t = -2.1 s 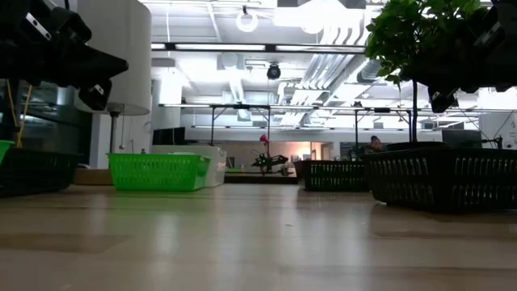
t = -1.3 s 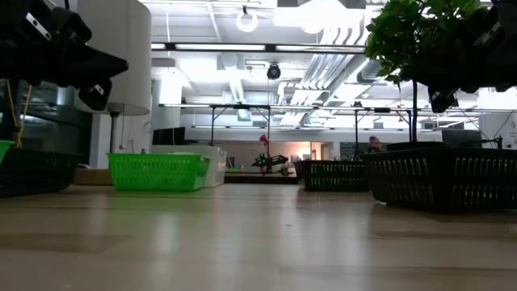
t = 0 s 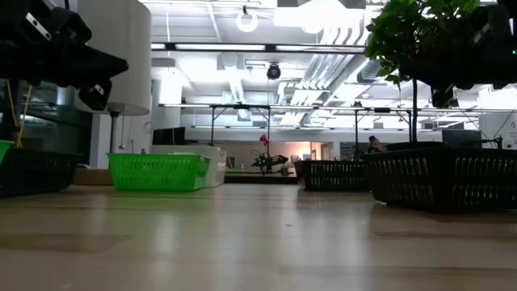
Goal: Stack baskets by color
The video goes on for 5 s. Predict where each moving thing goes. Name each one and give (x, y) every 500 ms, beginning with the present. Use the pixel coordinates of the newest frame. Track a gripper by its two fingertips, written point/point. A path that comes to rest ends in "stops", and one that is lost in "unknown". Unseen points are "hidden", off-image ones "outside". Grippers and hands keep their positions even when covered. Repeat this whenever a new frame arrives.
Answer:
green plastic basket: hidden hidden hidden hidden hidden hidden hidden hidden hidden (294, 133) (242, 114)
robot's left gripper: (126, 66)/(126, 66) (126, 65)/(126, 65) (133, 36)/(133, 36) (151, 10)/outside (158, 16)/outside stops
robot's right gripper: (400, 68)/(400, 68) outside outside (347, 9)/(347, 10) (318, 84)/(330, 87) (327, 140)/(346, 139) (337, 161)/(354, 159) (339, 166)/(355, 166) (345, 166)/(347, 166) (320, 127)/(320, 127) (257, 94)/(257, 94)

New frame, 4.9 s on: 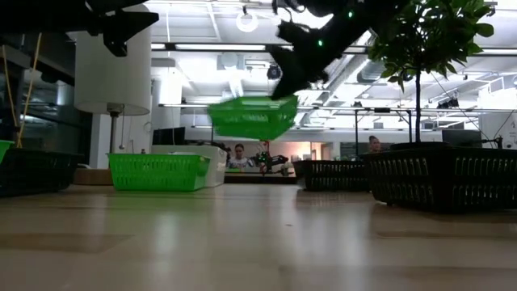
green plastic basket: (253, 118) (200, 95) (163, 120) (162, 137) (161, 155) (160, 168) stops
robot's left gripper: (158, 15)/outside (157, 8)/outside (157, 9)/outside (157, 8)/outside (157, 8)/outside (157, 8)/outside (157, 12)/outside (158, 11)/outside (159, 13)/outside (164, 5)/outside (114, 64)/(84, 47)
robot's right gripper: (270, 98)/(270, 98) (221, 76)/(221, 76) (185, 96)/(185, 96) (188, 104)/(188, 104) (184, 103)/(185, 102) (185, 102)/(190, 100) (276, 114)/(277, 113) (301, 15)/(304, 25) (309, 26)/(311, 37) stops

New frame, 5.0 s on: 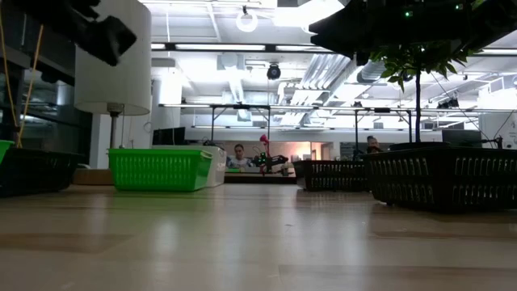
green plastic basket: (3, 154) (3, 154) (3, 154) (5, 156) (35, 146) (84, 128) (132, 109) (155, 122) (157, 135) (160, 144) (162, 150)
black plastic basket: (36, 172) (36, 172) (36, 172) (37, 172) (41, 172) (48, 172) (55, 171) stops
robot's left gripper: (114, 64)/(84, 47) (64, 112)/(15, 102) (32, 155)/outside (27, 170)/outside (9, 151)/(6, 151) (62, 25)/(62, 24) (193, 54)/(193, 54) (202, 116)/(202, 116) (204, 123)/(204, 123) (209, 123)/(207, 122) (220, 105)/(215, 104)

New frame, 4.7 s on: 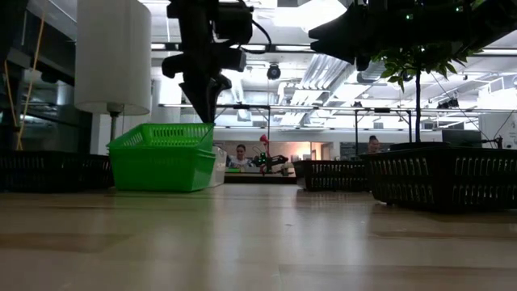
green plastic basket: (162, 150) (162, 150) (162, 150) (162, 154) (162, 160) stops
robot's left gripper: (211, 122)/(206, 122) (217, 101)/(213, 99) (225, 73)/(225, 73) (207, 102)/(207, 102) (209, 135)/(209, 135) (216, 20)/(216, 20) outside outside outside outside outside
robot's right gripper: (308, 35)/(310, 45) (308, 38)/(310, 48) (311, 29)/(313, 40) (311, 26)/(313, 37) (311, 26)/(313, 37) (311, 27)/(313, 38) (314, 17)/(314, 29) (312, 26)/(312, 42) (492, 76)/(498, 84) outside outside

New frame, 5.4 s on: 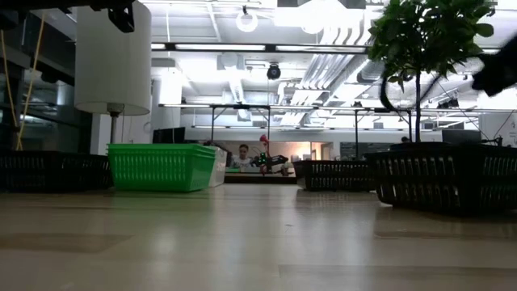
green plastic basket: (162, 173) (162, 173) (162, 173) (162, 173) (162, 173) (163, 173) (165, 173) (167, 173) (171, 173) (176, 173) (176, 173)
green plastic basket: (162, 168) (162, 168) (162, 168) (162, 168) (162, 168) (163, 168) (165, 168) (167, 168) (171, 168) (176, 168) (176, 168)
green plastic basket: (162, 163) (162, 163) (162, 163) (162, 163) (162, 163) (162, 163) (165, 163) (167, 163) (171, 163) (176, 163) (176, 163)
green plastic basket: hidden hidden (395, 71) (245, 67) (188, 96) (157, 116) (164, 124) (171, 133) (175, 144) (176, 158) (176, 158)
robot's right gripper: outside outside (391, 36)/(391, 36) (234, 79)/(234, 79) (177, 91)/(177, 91) (164, 127)/(164, 127) (172, 130)/(172, 130) (172, 134)/(172, 134) (175, 133)/(179, 127) (235, 115)/(237, 109) (270, 89)/(275, 91)

